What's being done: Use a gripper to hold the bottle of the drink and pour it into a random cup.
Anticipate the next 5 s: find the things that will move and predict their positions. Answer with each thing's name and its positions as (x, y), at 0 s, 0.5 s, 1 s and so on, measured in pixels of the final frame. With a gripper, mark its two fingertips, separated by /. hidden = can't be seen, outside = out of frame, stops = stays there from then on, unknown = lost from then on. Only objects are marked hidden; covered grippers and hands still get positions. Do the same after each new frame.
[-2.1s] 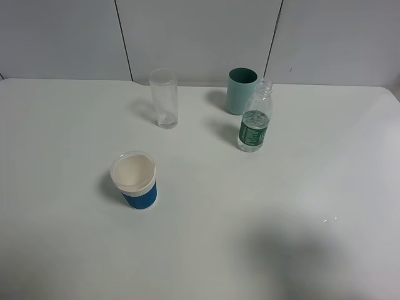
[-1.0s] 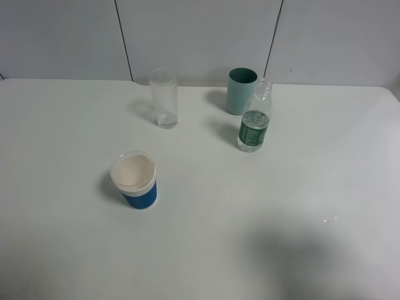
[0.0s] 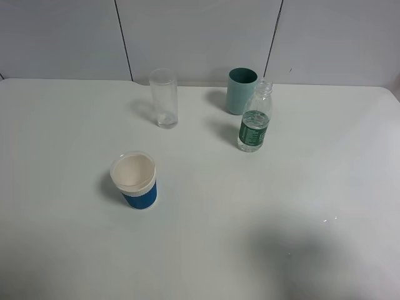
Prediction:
black robot gripper: outside outside outside outside outside (320, 140)/(321, 134) (303, 146)/(304, 140) (286, 151)/(288, 146) (273, 156)/(274, 152) (266, 156)/(267, 152) (265, 153)/(267, 149)

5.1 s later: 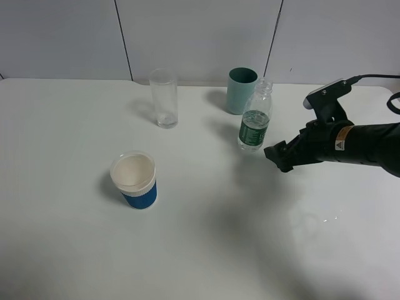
clear plastic bottle with green label: (255, 118) (255, 118) (255, 118) (255, 118) (255, 114) (256, 111) (256, 111) (256, 110) (259, 107) (263, 101) (265, 101)
black robot gripper: (264, 152)/(267, 149) (261, 145)/(283, 128) (260, 138)/(293, 114) (258, 133)/(291, 110) (246, 129)/(278, 107) (238, 127)/(267, 104) (240, 128)/(265, 108) (244, 126)/(263, 112) (246, 124)/(265, 110) (249, 119)/(269, 104) (250, 120)/(271, 104)

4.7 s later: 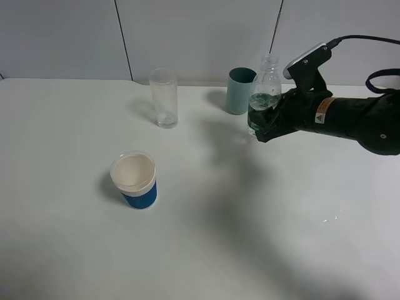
clear plastic bottle with green label: (264, 99) (265, 102) (265, 106) (258, 98) (244, 83) (210, 95) (198, 100) (187, 104) (183, 105) (189, 105) (181, 114)
black robot gripper: (250, 117)/(271, 102) (250, 121)/(271, 105) (250, 125)/(272, 108) (243, 118)/(265, 101) (232, 104)/(252, 86) (203, 113)/(224, 93) (195, 121)/(214, 94) (188, 130)/(205, 95) (185, 130)/(198, 90) (192, 129)/(197, 85) (186, 138)/(187, 93)

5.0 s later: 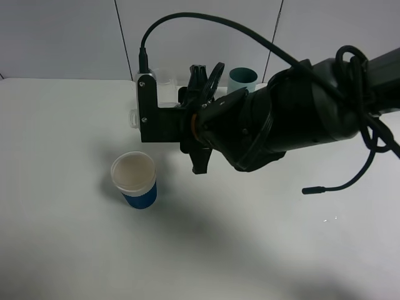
clear plastic bottle with green label: (181, 115) (182, 114) (184, 113) (186, 111) (186, 110) (189, 108) (189, 107) (186, 111) (183, 113) (180, 112) (178, 111)
black robot gripper: (185, 139)/(186, 94) (189, 136)/(182, 93) (192, 133)/(180, 91) (195, 130)/(181, 89) (197, 129)/(181, 89) (200, 126)/(184, 86) (200, 126)/(184, 86) (198, 129)/(181, 90) (195, 130)/(177, 92) (192, 128)/(170, 92) (191, 127)/(167, 92)

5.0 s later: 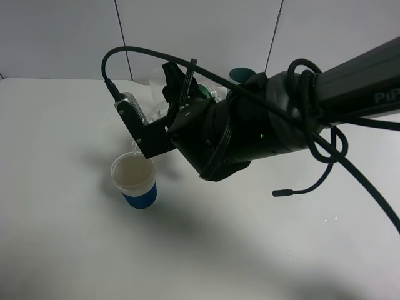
clear plastic bottle with green label: (178, 111) (170, 115) (168, 118) (168, 117) (168, 117) (169, 116) (169, 116) (169, 115) stops
black robot gripper: (191, 127)/(167, 92) (185, 130)/(160, 97) (184, 131)/(156, 100) (184, 131)/(156, 100) (185, 130)/(155, 101) (185, 130)/(154, 102) (186, 129)/(153, 101) (186, 128)/(153, 102) (186, 127)/(152, 101) stops

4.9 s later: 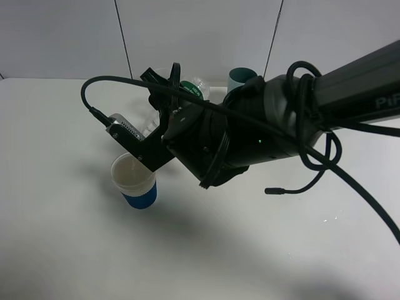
clear plastic bottle with green label: (170, 112) (169, 112) (168, 112) (166, 112) (165, 111) (165, 110) (165, 110) (165, 109) (164, 109) (171, 101) (178, 93)
black robot gripper: (187, 125)/(152, 99) (186, 124)/(151, 99) (186, 124)/(150, 99) (185, 123)/(148, 100) (184, 122)/(146, 101) (185, 120)/(145, 101) (185, 119)/(145, 102) (184, 119)/(145, 101) (176, 127)/(149, 94) (173, 121)/(170, 91) (171, 115)/(191, 89)

